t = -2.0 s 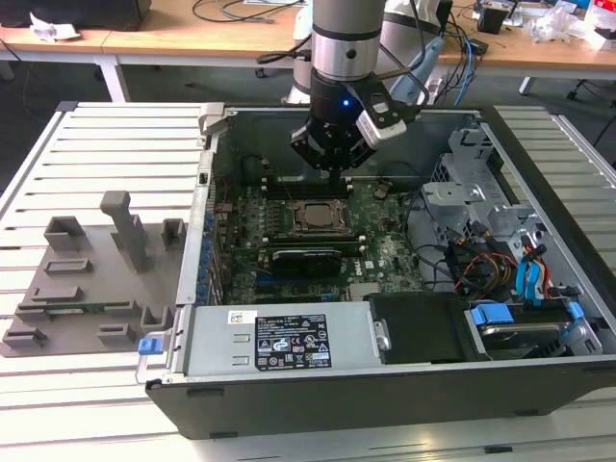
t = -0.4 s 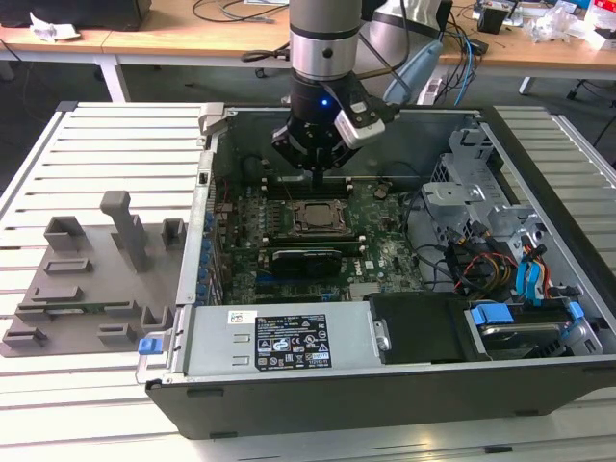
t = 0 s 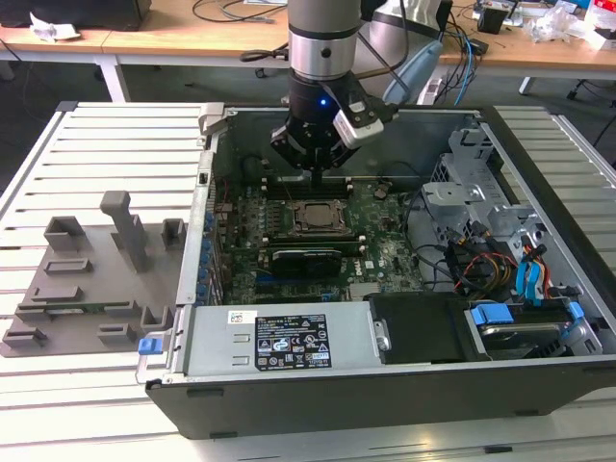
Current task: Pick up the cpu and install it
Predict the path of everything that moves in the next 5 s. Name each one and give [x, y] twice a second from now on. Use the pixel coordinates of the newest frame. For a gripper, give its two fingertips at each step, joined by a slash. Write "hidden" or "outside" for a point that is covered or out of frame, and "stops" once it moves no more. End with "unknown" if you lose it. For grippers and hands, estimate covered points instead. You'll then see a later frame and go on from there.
gripper: [314, 199]/[314, 199] [313, 199]/[313, 199] [311, 199]/[310, 199] [308, 199]/[308, 199] [306, 199]/[306, 199] [304, 199]/[303, 199] [297, 199]/[297, 199] [290, 196]/[290, 196] [281, 195]/[280, 195] [274, 192]/[274, 192] [271, 188]/[270, 188]

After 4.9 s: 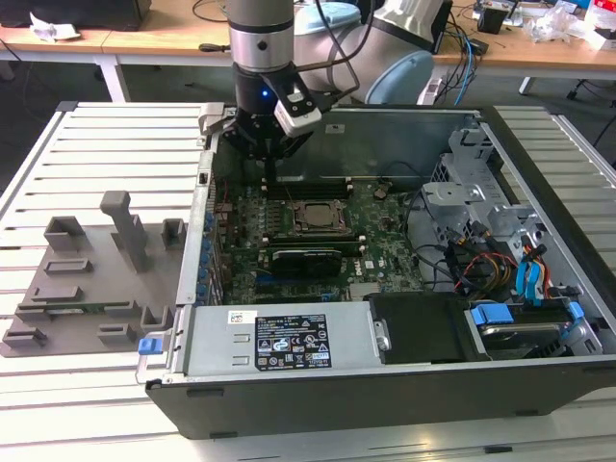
thin metal CPU socket lever: [288, 193] [288, 193] [288, 193] [291, 193] [298, 193] [304, 193] [311, 193] stops
gripper: [271, 189]/[270, 189] [271, 187]/[270, 187] [271, 187]/[270, 187] [276, 187]/[276, 187] [284, 187]/[284, 187] [291, 186]/[291, 187] [299, 186]/[298, 186] [306, 186]/[306, 186] [311, 186]/[310, 186] [317, 186]/[316, 186] [319, 187]/[318, 187]

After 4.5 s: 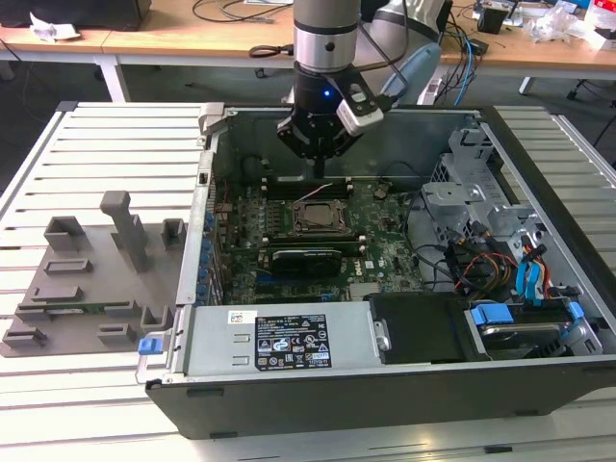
gripper: [317, 186]/[316, 186] [319, 187]/[318, 187] [315, 184]/[315, 185] [315, 188]/[314, 188] [313, 190]/[312, 190] [313, 192]/[312, 192] [312, 194]/[312, 194] [312, 196]/[312, 196] [312, 197]/[312, 197] stops

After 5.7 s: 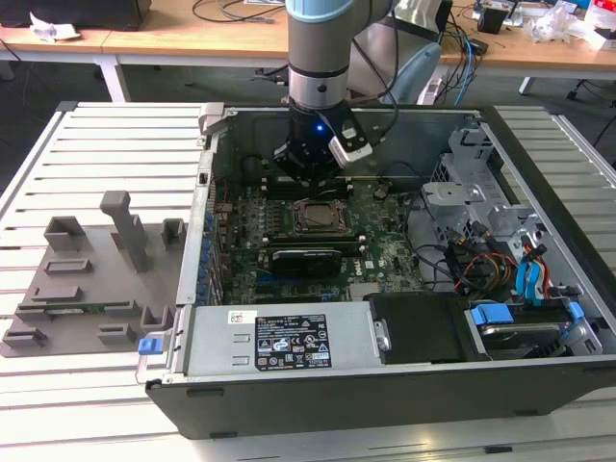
gripper: [312, 204]/[312, 204] [317, 206]/[316, 206] [319, 208]/[319, 208] [322, 209]/[321, 209] [326, 209]/[326, 209] [327, 206]/[327, 206] [328, 207]/[327, 207] [329, 215]/[329, 215] [330, 212]/[330, 212] [331, 207]/[331, 207] [332, 201]/[332, 201]

